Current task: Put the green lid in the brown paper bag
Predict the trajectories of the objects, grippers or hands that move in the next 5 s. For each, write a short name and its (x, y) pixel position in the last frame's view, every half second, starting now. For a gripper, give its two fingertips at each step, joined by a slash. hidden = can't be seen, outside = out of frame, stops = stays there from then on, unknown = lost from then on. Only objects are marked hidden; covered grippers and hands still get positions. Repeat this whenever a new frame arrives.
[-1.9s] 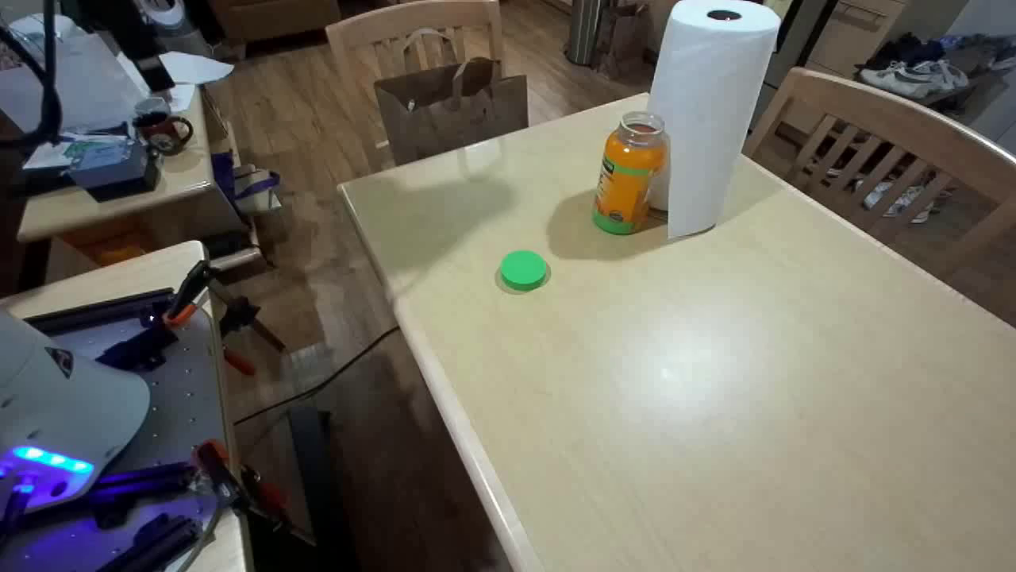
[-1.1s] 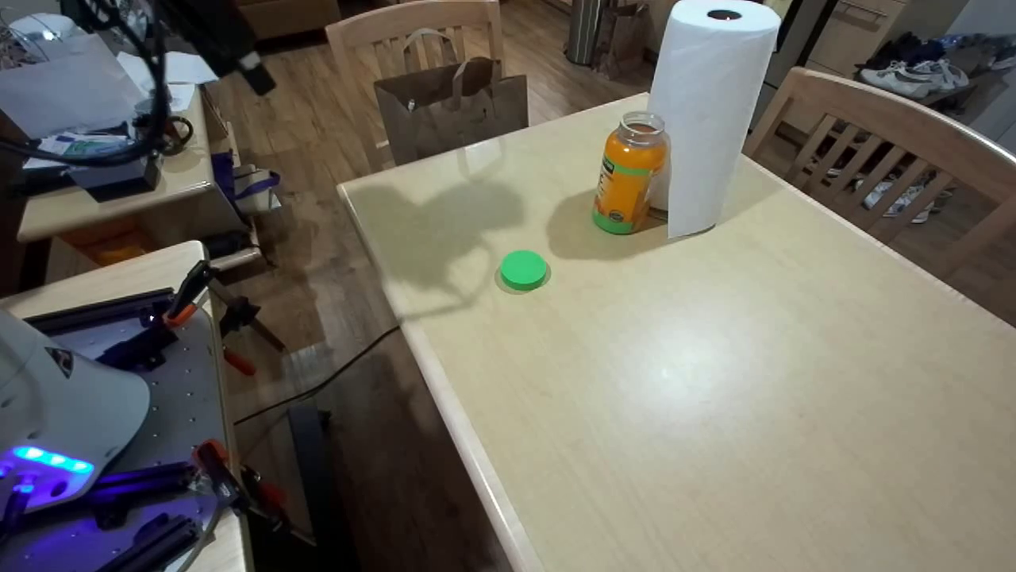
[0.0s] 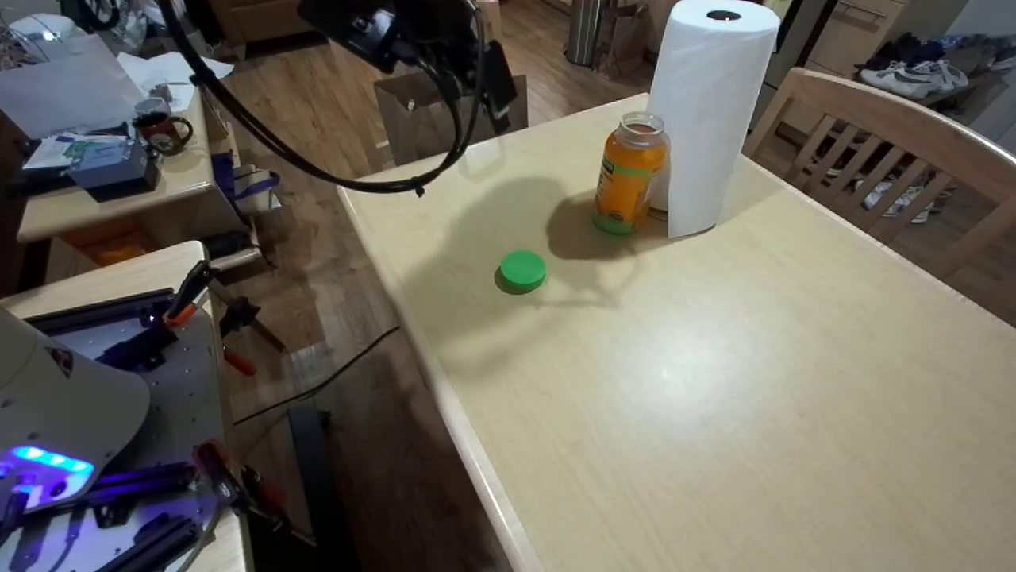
green lid: (522, 270) (522, 270) (522, 270) (522, 270) (522, 270) (519, 273) (515, 273) (515, 268) (524, 248) (519, 177) (476, 102)
gripper: (500, 129)/(456, 102) (478, 160)/(439, 125) (499, 198)/(462, 161) (510, 226)/(476, 188) (539, 257)/(506, 220) (533, 273)/(502, 235) (524, 296)/(496, 257) (523, 290)/(501, 262) (523, 280)/(501, 253) (535, 199)/(505, 180) (491, 107)/(456, 99)

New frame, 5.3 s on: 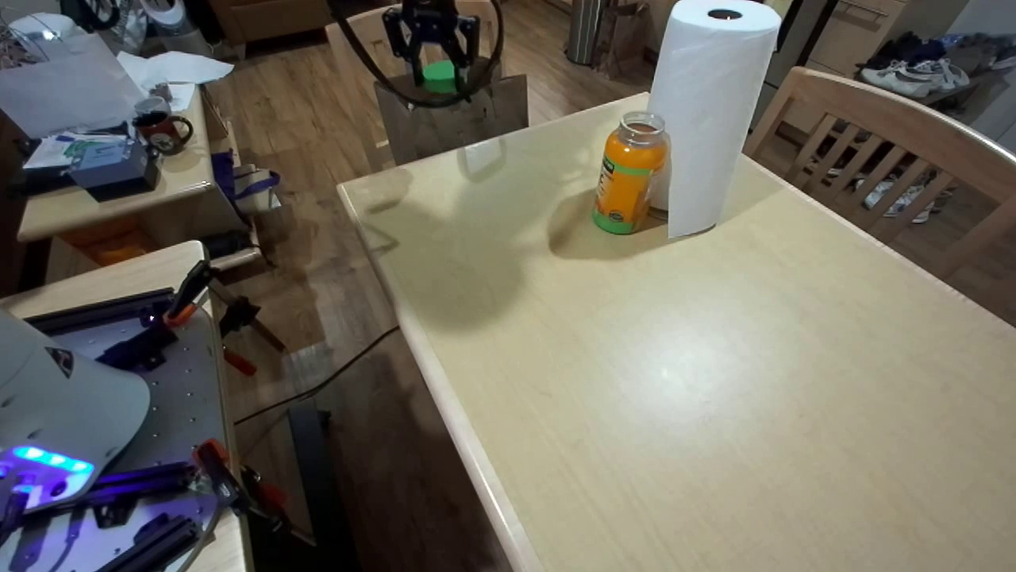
green lid: (441, 76) (412, 70) (398, 75) (417, 59) (418, 54) (406, 57) hidden hidden hidden hidden hidden
gripper: (460, 90)/(424, 86) (429, 79)/(393, 81) (418, 82)/(384, 85) (439, 63)/(405, 66) (440, 60)/(407, 64) (420, 63)/(390, 70) (396, 68)/(369, 74) (438, 97)/(415, 104) (445, 111)/(423, 119) (451, 116)/(422, 125) (456, 61)/(423, 74)

